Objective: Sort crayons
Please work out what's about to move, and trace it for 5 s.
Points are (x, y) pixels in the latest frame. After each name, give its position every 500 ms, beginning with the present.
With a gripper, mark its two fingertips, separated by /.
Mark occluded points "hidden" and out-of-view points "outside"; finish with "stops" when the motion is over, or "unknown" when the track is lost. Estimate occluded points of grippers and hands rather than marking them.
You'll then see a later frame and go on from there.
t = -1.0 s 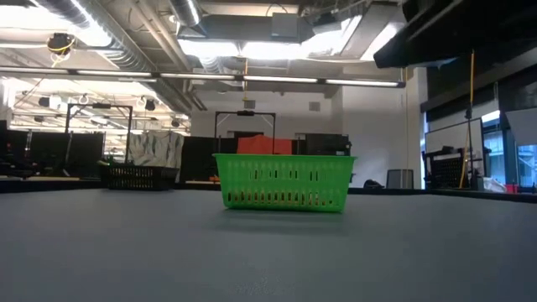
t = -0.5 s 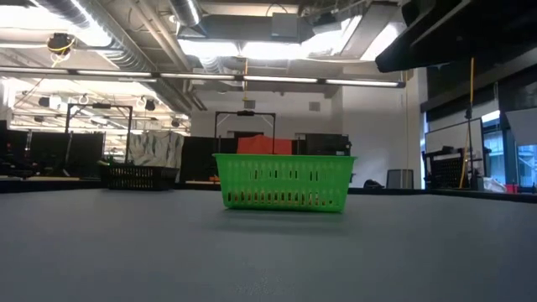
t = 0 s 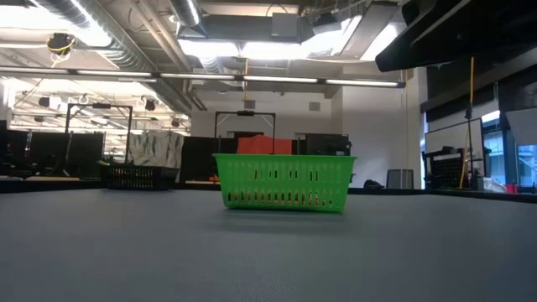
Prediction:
dark crayon: hidden hidden hidden hidden (141, 100) (149, 131) hidden hidden hidden hidden hidden
robot's left gripper: outside outside outside (117, 74)/(117, 74) (152, 98)/(152, 98) (150, 132)/(150, 132) (141, 160)/(140, 161) (163, 136)/(164, 137) (206, 100)/(206, 98) (213, 107)/(211, 104) (195, 96)/(193, 93)
robot's right gripper: (411, 56)/(380, 67) (411, 56)/(380, 67) (428, 53)/(389, 67) (394, 68)/(366, 75) (339, 135)/(327, 130) (345, 164)/(334, 155) (342, 166)/(333, 158) (343, 123)/(333, 118) (367, 90)/(361, 91) (377, 102)/(376, 103) (397, 103)/(396, 103)

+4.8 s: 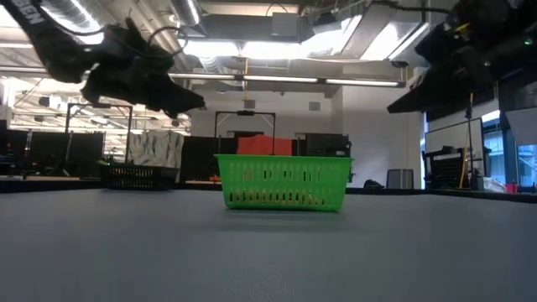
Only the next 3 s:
robot's left gripper: (206, 104)/(203, 100) (181, 93)/(180, 90) (171, 101)/(170, 98) (155, 100)/(154, 98) (149, 94)/(147, 92) (150, 100)/(149, 98) (150, 100)/(149, 97)
robot's right gripper: (387, 108)/(387, 108) (407, 98)/(407, 98) (414, 107)/(414, 107) (420, 93)/(420, 93) (412, 96)/(412, 96) stops

